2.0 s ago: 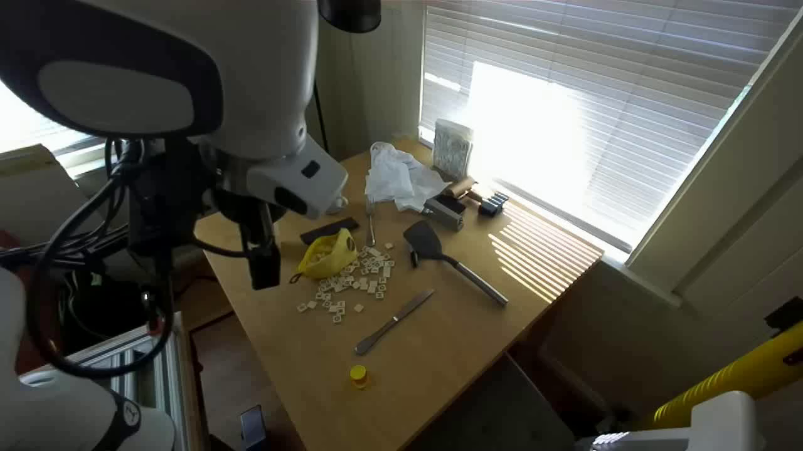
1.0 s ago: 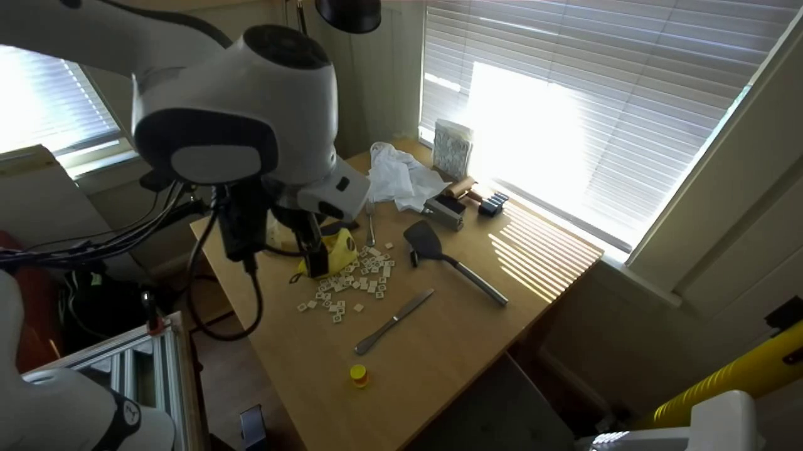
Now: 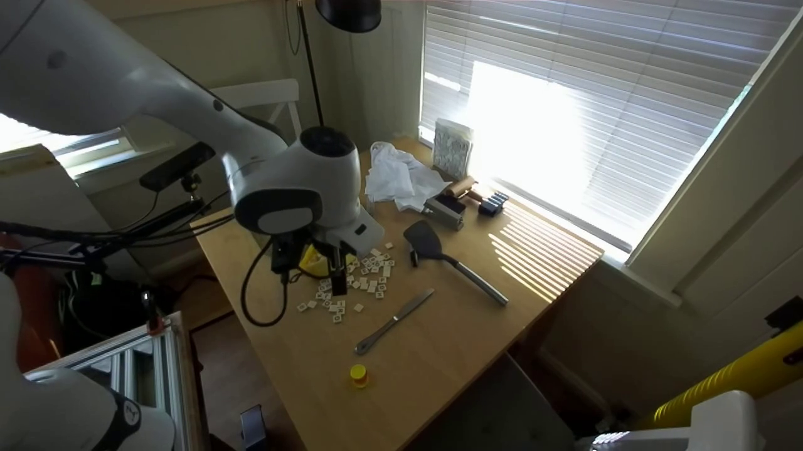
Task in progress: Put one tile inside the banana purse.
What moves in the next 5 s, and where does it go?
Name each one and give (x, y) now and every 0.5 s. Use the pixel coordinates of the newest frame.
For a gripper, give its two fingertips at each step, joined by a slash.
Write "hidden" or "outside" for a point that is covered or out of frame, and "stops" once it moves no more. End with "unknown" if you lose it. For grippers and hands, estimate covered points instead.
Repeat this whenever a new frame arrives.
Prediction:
gripper: (340, 293)/(337, 259) (342, 295)/(339, 261) (350, 296)/(348, 265) (350, 293)/(349, 265) (351, 289)/(350, 274) (350, 283)/(350, 277) (348, 286)/(347, 275) (350, 285)/(349, 274) (344, 284)/(344, 272) (344, 288)/(344, 277) (344, 291)/(345, 281)

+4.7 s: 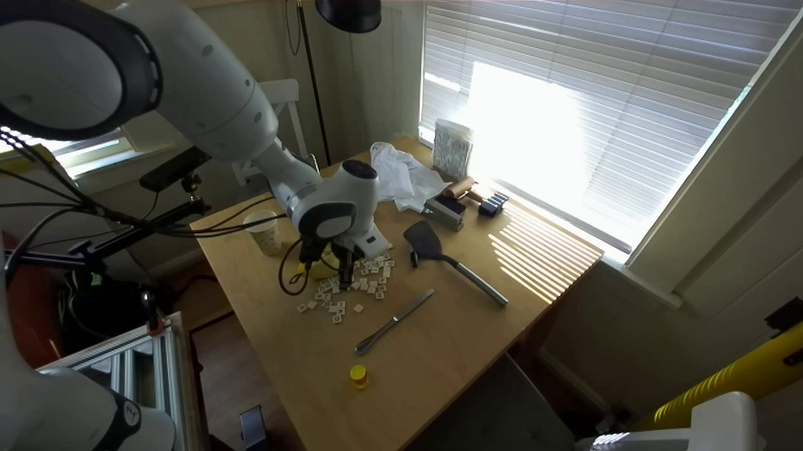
small cream letter tile: (343, 286) (343, 286) (343, 286) (343, 286) (344, 287) (344, 287) (347, 267) (337, 240) (321, 234) (317, 240) (317, 244)
gripper: (344, 289)/(344, 280) (346, 293)/(347, 280) (348, 293)/(349, 280) (346, 292)/(347, 279) (345, 291)/(345, 280) (346, 289)/(346, 283) (351, 271)/(351, 265) (332, 231)/(330, 225) (313, 240)/(310, 234) (308, 246)/(305, 240) (306, 251)/(304, 245)

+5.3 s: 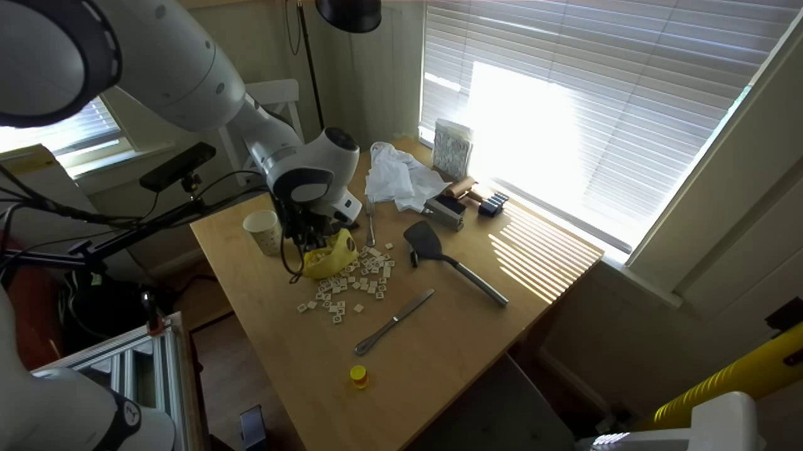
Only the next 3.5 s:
gripper: (307, 251)/(305, 245) (307, 251)/(305, 245) (307, 251)/(305, 245) (309, 252)/(306, 246) (316, 255)/(313, 248) (318, 253)/(312, 232) (317, 250)/(310, 224) (306, 251)/(301, 223)

